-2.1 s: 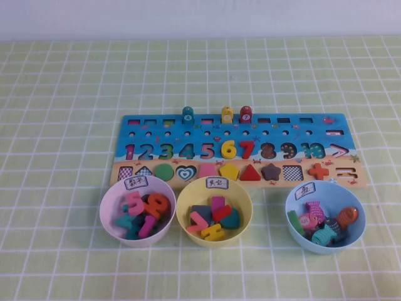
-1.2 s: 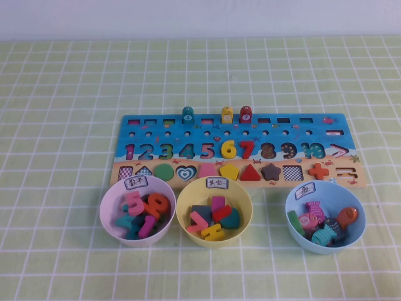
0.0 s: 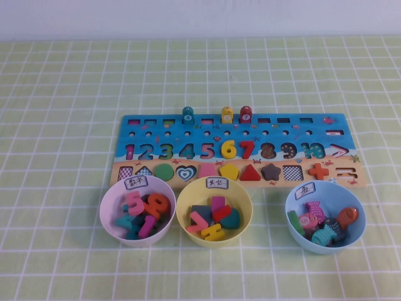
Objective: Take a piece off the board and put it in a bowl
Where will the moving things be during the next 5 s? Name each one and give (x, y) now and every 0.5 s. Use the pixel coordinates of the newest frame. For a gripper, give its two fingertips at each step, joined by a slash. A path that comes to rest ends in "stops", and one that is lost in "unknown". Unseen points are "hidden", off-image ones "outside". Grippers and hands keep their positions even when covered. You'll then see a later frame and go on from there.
robot's right gripper: outside outside outside outside (314, 99)/(314, 99) (250, 107)/(270, 100) (239, 104)/(259, 99) (238, 109)/(257, 104) (237, 113)/(256, 108) (238, 113)/(255, 108) (241, 117)/(252, 115)

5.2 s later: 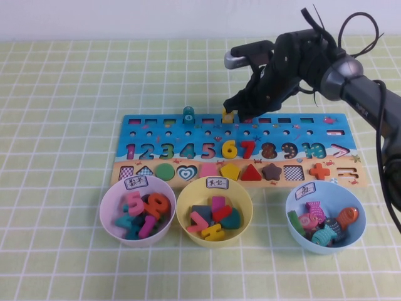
red fish piece with number 7: (246, 115) hidden hidden hidden hidden hidden (315, 221) stops
robot's right gripper: (242, 116)/(253, 113) (253, 78)/(264, 74) (172, 127)/(180, 116) (245, 147)/(254, 137) (336, 207)/(349, 197) (317, 209)/(337, 195) (344, 187)/(349, 184) outside outside outside outside

